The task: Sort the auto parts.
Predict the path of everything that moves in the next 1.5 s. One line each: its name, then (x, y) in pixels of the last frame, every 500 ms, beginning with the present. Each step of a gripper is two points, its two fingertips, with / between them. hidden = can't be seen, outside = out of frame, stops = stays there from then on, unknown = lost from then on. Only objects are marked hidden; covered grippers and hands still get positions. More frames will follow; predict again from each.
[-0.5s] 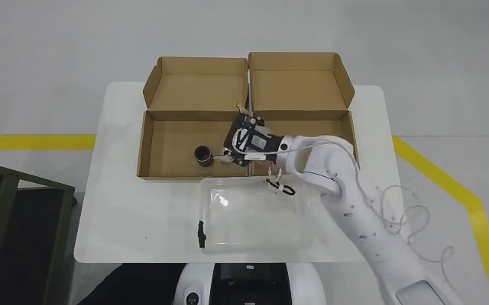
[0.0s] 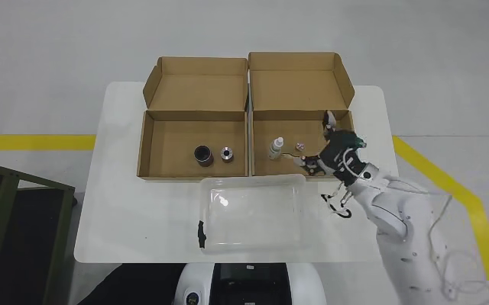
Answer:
robot's right gripper: (282, 157)/(321, 114) (331, 164)/(378, 130) (339, 166)/(388, 135) (339, 166)/(388, 135)

